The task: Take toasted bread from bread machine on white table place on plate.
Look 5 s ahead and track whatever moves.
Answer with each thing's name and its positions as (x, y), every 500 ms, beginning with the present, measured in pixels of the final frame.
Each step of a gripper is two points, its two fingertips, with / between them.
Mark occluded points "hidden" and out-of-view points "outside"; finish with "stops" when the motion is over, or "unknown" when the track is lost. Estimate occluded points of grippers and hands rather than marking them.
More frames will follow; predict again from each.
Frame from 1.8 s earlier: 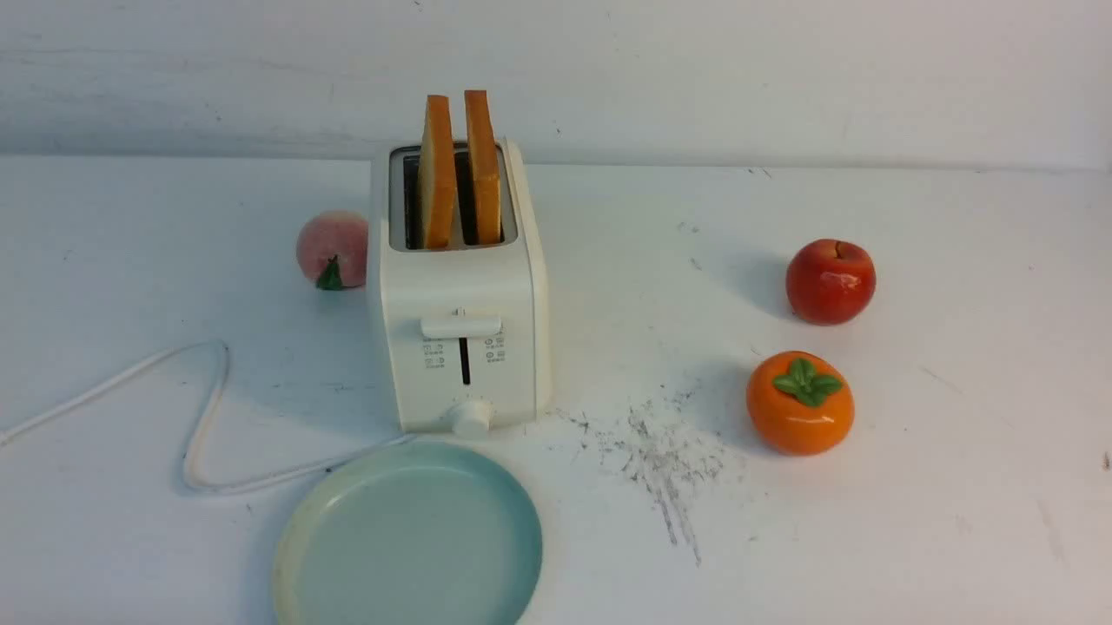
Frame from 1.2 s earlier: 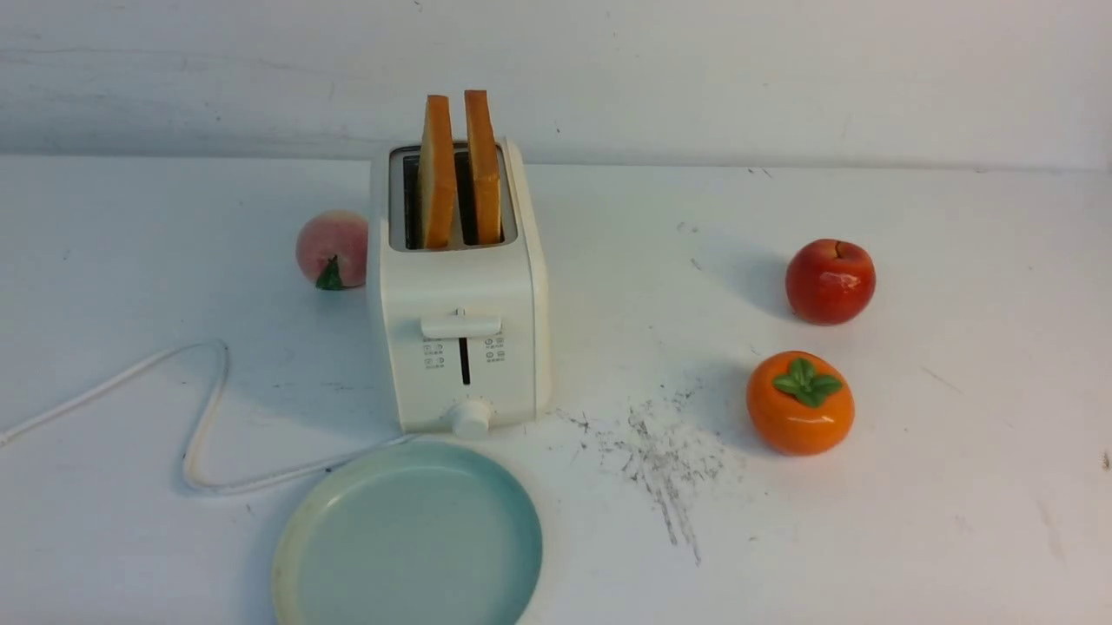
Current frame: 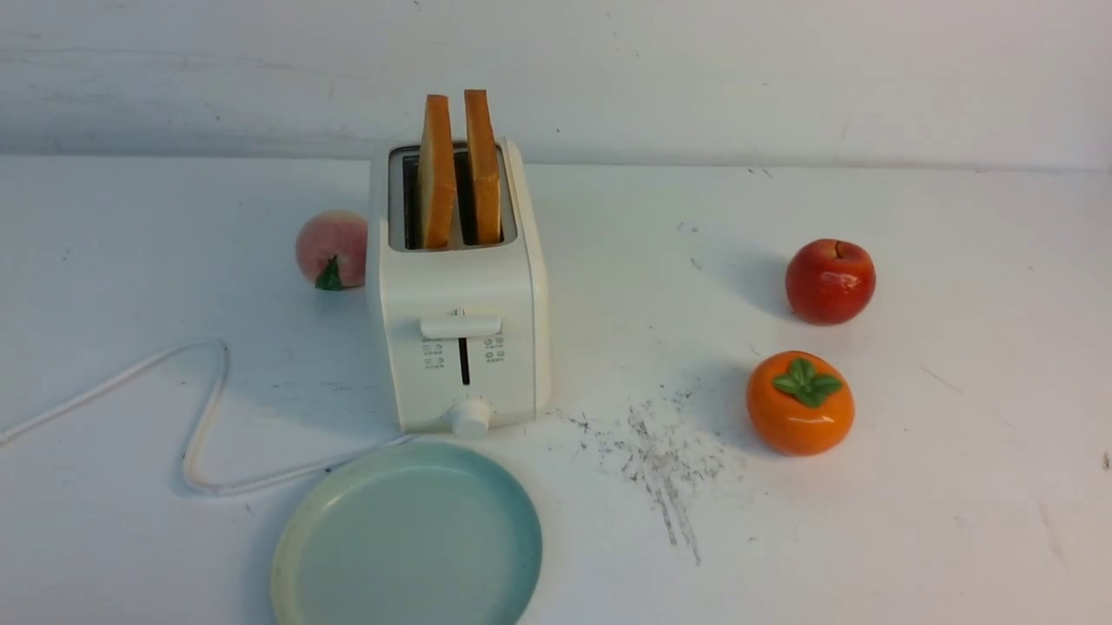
toast slice: (438, 184) (438, 184) (438, 184) (438, 184) (438, 184) (438, 184) (433, 187) (426, 188) (365, 173) (331, 202) (421, 411)
robot's left gripper: outside outside outside (168, 476)/(168, 476) (324, 158)/(326, 158) (373, 171)/(427, 150) (419, 188)/(476, 175) (426, 189)/(436, 187) (374, 52)/(388, 50) (256, 264)/(272, 262) (376, 468)/(388, 464)
robot's right gripper: outside outside outside outside outside (900, 615)/(905, 612) (892, 604)/(898, 601) (887, 594)/(896, 589) stops

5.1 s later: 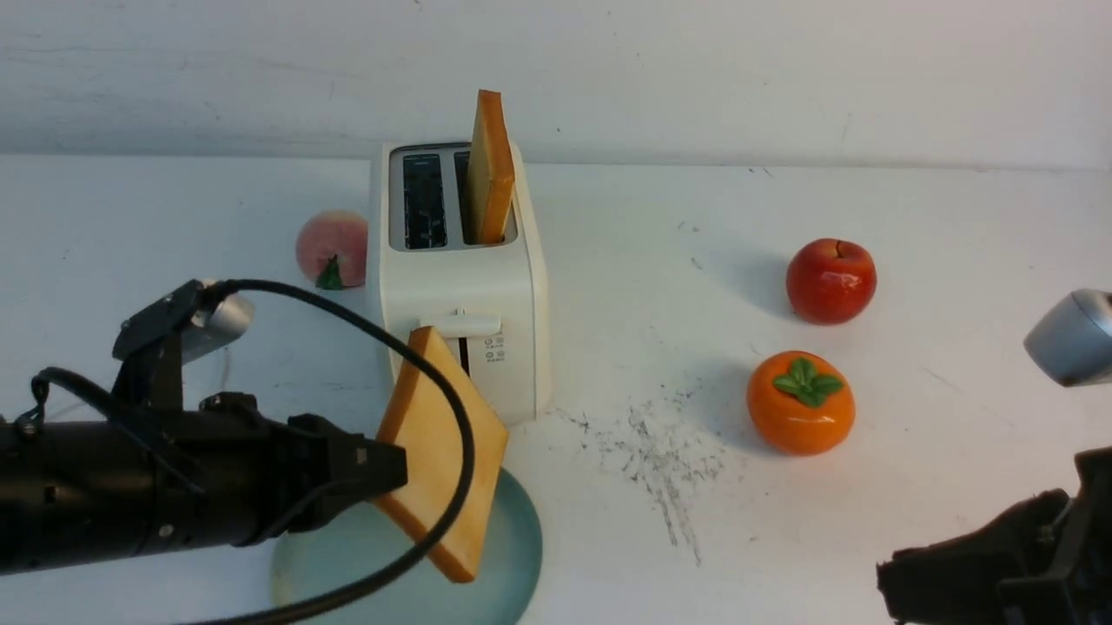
toast slice: (440, 453) (434, 505) (412, 552) (412, 552) (412, 552) (412, 552) (412, 552) (412, 552) (410, 553) (400, 556) (390, 558)
toast slice: (490, 179) (490, 179) (490, 179) (490, 179) (490, 179) (490, 179) (475, 100) (449, 209) (449, 456) (442, 491) (436, 525)
robot's left gripper: (382, 468)/(394, 465) (374, 528)/(410, 521) (212, 609)/(243, 604) (31, 610)/(31, 610) outside outside outside outside outside outside outside
robot's right gripper: (884, 595)/(897, 588) (884, 596)/(898, 587) (878, 572)/(893, 563) (665, 328)/(684, 326) (507, 139)/(563, 151) (479, 146)/(534, 163) (480, 135)/(488, 136) (466, 30)/(473, 28) (475, 407)/(480, 405) (434, 465)/(440, 466) (438, 463)/(478, 462)

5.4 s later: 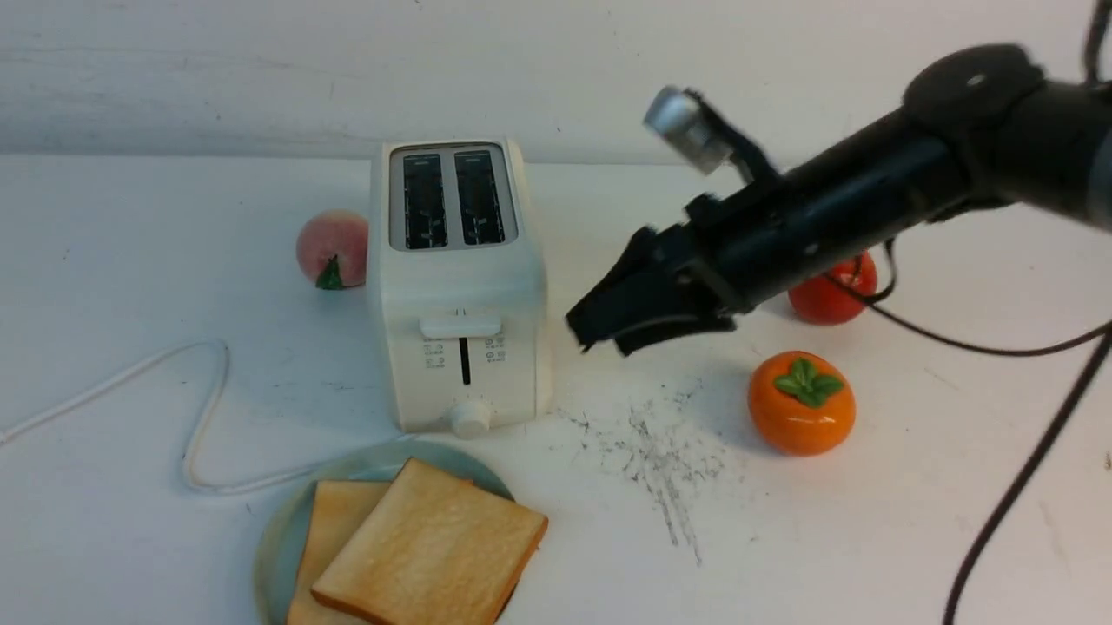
robot's right gripper: (568, 338)/(601, 343) outside outside outside outside outside outside outside outside outside outside

